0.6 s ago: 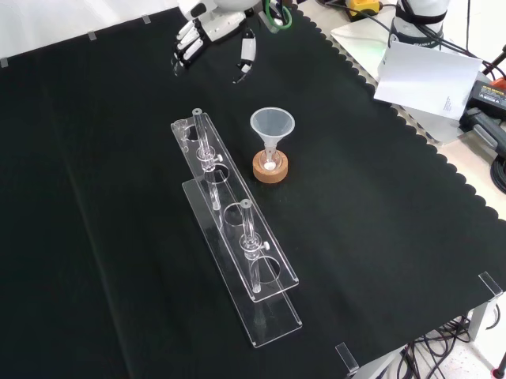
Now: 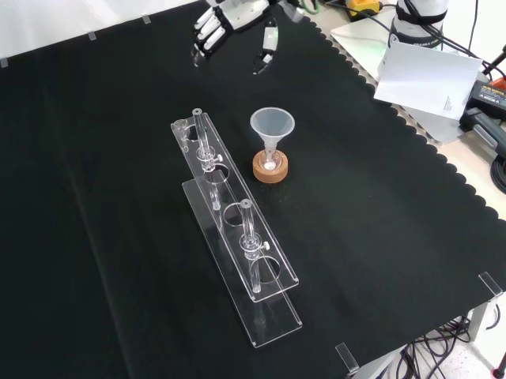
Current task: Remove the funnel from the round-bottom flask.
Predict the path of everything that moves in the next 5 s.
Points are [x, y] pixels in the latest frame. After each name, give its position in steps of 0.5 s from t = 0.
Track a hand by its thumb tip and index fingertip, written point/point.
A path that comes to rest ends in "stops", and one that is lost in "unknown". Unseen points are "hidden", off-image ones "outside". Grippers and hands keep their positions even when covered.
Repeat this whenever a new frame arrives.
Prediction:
white five-fingered robot hand: [255, 73]/[198, 65] [281, 74]/[220, 68] [307, 76]/[242, 72] [310, 83]/[242, 79] [313, 90]/[242, 87] [313, 104]/[242, 104] [309, 114]/[241, 114] [307, 125]/[241, 128] [303, 133]/[240, 137] [298, 137]/[239, 142] [297, 134]/[243, 135]

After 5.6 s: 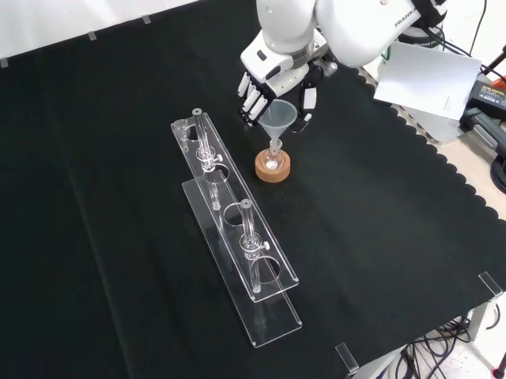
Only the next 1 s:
translucent plastic funnel: [276, 122] [276, 106] [277, 96]
white five-fingered robot hand: [295, 131]/[248, 127] [295, 117]/[248, 111] [295, 108]/[247, 102]

